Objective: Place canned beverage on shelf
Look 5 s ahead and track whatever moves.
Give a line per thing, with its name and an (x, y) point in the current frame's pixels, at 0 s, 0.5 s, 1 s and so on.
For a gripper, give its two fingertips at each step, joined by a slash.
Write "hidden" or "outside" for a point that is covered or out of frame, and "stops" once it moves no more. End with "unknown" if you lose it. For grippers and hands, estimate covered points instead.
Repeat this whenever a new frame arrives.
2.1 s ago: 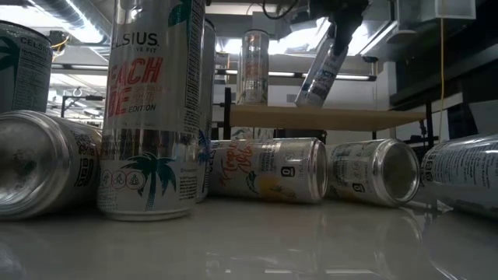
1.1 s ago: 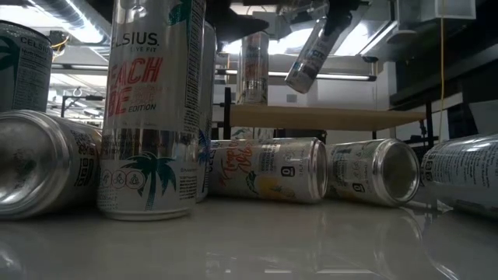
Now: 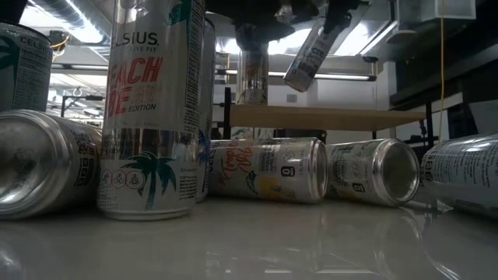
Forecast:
silver and blue Celsius can: (311, 53) (308, 50) (306, 43) (308, 44) (310, 44) (311, 48) (317, 58) (325, 73) stops
robot's left gripper: (295, 31)/(317, 14) (292, 33)/(314, 18) (283, 38)/(305, 25) (283, 54)/(306, 41) (293, 52)/(315, 37) (297, 55)/(318, 38) (304, 40)/(325, 22) (306, 37)/(329, 17) stops
robot's right gripper: (325, 33)/(325, 43) (323, 23)/(322, 38) (323, 18)/(321, 34) (323, 18)/(322, 34) (323, 18)/(321, 34) (323, 20)/(322, 35) (326, 37)/(326, 45) (333, 55)/(332, 63) (334, 55)/(334, 64) (331, 55)/(331, 64) (326, 55)/(327, 64)

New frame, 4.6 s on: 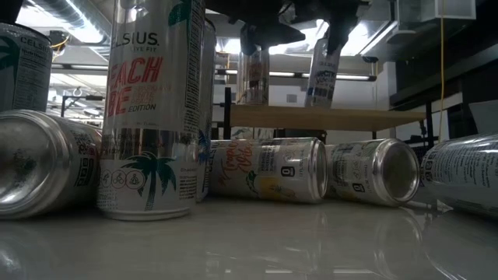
robot's left gripper: (306, 37)/(328, 17) (306, 37)/(328, 17) (306, 37)/(328, 17) (306, 37)/(328, 17) (306, 37)/(328, 17) outside outside outside stops
robot's right gripper: (328, 55)/(329, 64) (325, 55)/(325, 63) (325, 55)/(325, 63) (324, 54)/(324, 63) (324, 50)/(324, 61) (331, 19)/(332, 33) (349, 12)/(350, 27) (347, 48)/(351, 58) (330, 73)/(335, 81) (321, 85)/(328, 93) (320, 86)/(327, 92)

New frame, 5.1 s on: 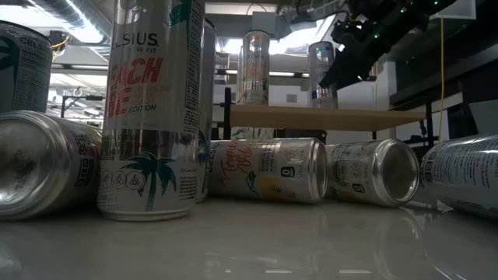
silver and blue Celsius can: (323, 76) (317, 77) (306, 78) (296, 79) (287, 79) (283, 79) (279, 81) stops
robot's right gripper: (321, 86)/(326, 91) (315, 87)/(321, 92) (299, 88)/(306, 92) (287, 90)/(294, 94) (285, 89)/(293, 93) (277, 91)/(285, 95) (278, 94)/(286, 98) (275, 94)/(283, 99) (275, 94)/(283, 98) (275, 94)/(283, 98) (272, 90)/(284, 96)

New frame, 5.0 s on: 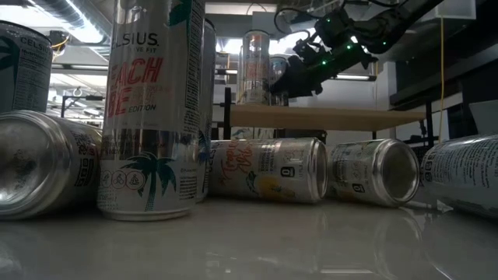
robot's left gripper: outside outside (191, 5)/outside (167, 2)/outside outside outside outside outside outside outside outside
robot's right gripper: (272, 90)/(284, 96) (277, 81)/(288, 89) (298, 69)/(308, 79) (304, 56)/(309, 72) (299, 37)/(302, 57) (299, 28)/(304, 49) (294, 35)/(300, 55) stops

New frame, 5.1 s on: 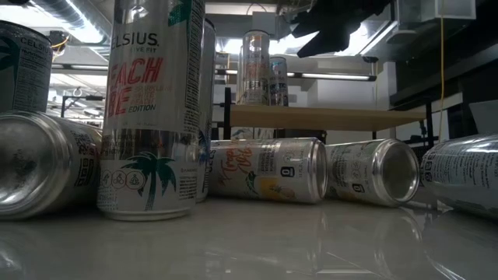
silver and blue Celsius can: hidden hidden hidden hidden hidden hidden hidden (255, 39) hidden (198, 98) (220, 84)
robot's left gripper: outside outside outside outside outside outside outside (239, 26)/outside (182, 83)/(189, 64) (175, 84)/(180, 66) (202, 69)/(200, 52)
robot's right gripper: (293, 37)/(299, 57) (293, 37)/(299, 57) (293, 37)/(299, 56) (293, 37)/(299, 56) (294, 32)/(297, 55) (299, 16)/(296, 50) outside/(318, 32) outside/(335, 23) (326, 4)/(324, 43) (293, 6)/(292, 47) outside/(260, 42)

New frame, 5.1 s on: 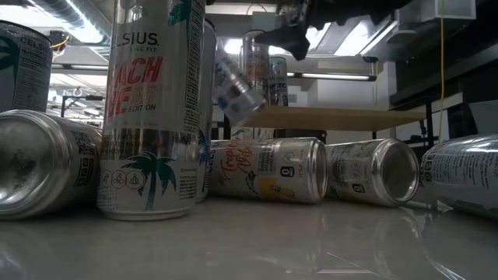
silver and blue Celsius can: (226, 80) (246, 56) (253, 47) (253, 45) (264, 37) (279, 26) (279, 19) (280, 12) (285, 6) (296, 4) (318, 16)
robot's left gripper: (208, 66)/(205, 48) (227, 51)/(227, 30) (232, 41)/(231, 19) (232, 40)/(230, 17) (229, 28)/outside (218, 17)/outside (230, 20)/outside outside outside (254, 3)/outside (253, 5)/outside
robot's right gripper: outside/(256, 38) (247, 17)/(252, 53) (238, 39)/(246, 71) (239, 39)/(242, 61) (253, 33)/(255, 57) (274, 4)/(274, 31) outside/(273, 26) outside/(270, 19) outside/(268, 17) outside (313, 6)/(310, 23)

